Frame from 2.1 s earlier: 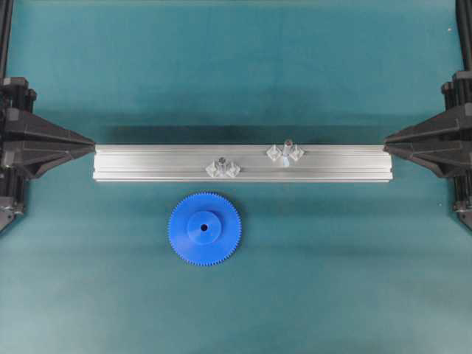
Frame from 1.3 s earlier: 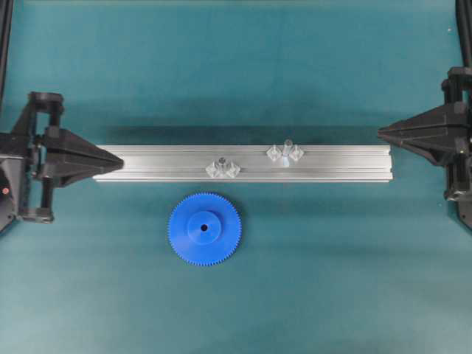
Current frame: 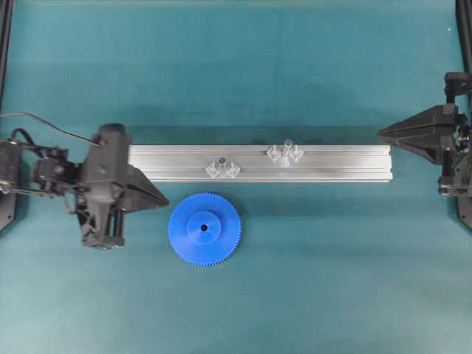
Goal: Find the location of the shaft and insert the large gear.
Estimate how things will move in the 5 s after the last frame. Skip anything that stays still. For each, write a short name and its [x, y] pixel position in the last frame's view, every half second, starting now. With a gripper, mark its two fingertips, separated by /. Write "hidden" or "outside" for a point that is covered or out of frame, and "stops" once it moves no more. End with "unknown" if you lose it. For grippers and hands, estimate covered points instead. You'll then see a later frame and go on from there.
robot's left gripper: [166, 204]/[165, 205] [191, 210]/[191, 212] [203, 215]/[203, 217] [213, 225]/[213, 226] [211, 226]/[211, 228] [211, 226]/[211, 228] [214, 207]/[209, 248] [218, 204]/[214, 252] [218, 205]/[214, 252] [217, 206]/[213, 252] [211, 212]/[209, 247]
robot's right gripper: [382, 130]/[382, 130] [383, 129]/[383, 129] [383, 129]/[383, 129] [383, 130]/[383, 130] [386, 130]/[386, 129] [387, 130]/[387, 130] [392, 131]/[392, 131] stops

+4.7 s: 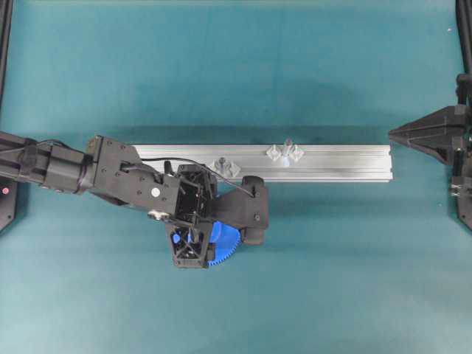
large blue gear: [204, 229] [204, 229] [204, 228] [211, 225] [226, 218] [241, 205] [257, 187] [272, 169] [283, 152] [294, 146] [292, 148]
robot's left gripper: [216, 206]/[213, 252] [211, 212]/[208, 247] [214, 212]/[211, 247] [226, 210]/[223, 246] [239, 199]/[237, 237] [253, 184]/[249, 224] [272, 165]/[266, 205] [286, 142]/[280, 183] [297, 130]/[292, 170] [306, 124]/[302, 163] [307, 125]/[303, 163]

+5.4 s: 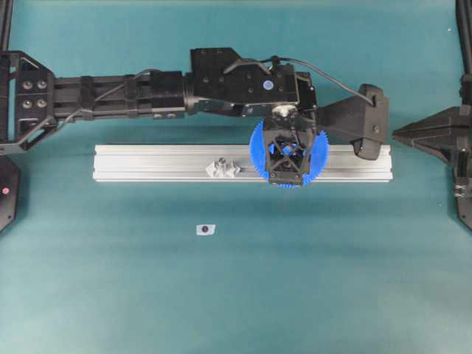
large blue gear: [288, 148] [294, 148] [289, 142] [288, 139] [288, 139] [288, 139] [289, 139] [289, 141] [287, 147] stops
robot's left gripper: [303, 128]/[299, 165] [302, 129]/[298, 166] [292, 120]/[290, 157] [288, 117]/[286, 153] [288, 117]/[285, 153] [289, 118]/[286, 155] [293, 117]/[290, 153] [294, 117]/[290, 159] [300, 114]/[296, 157] stops

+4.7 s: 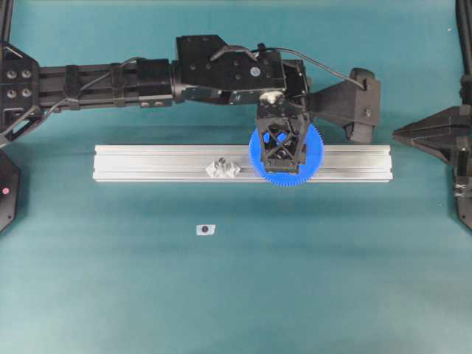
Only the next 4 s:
robot's left gripper: [300, 113]/[296, 157] [300, 113]/[296, 157] [300, 112]/[296, 156] [303, 112]/[301, 157] [309, 115]/[307, 162] [308, 123]/[305, 170] [307, 122]/[304, 169] [305, 112]/[303, 158] [305, 101]/[304, 148]

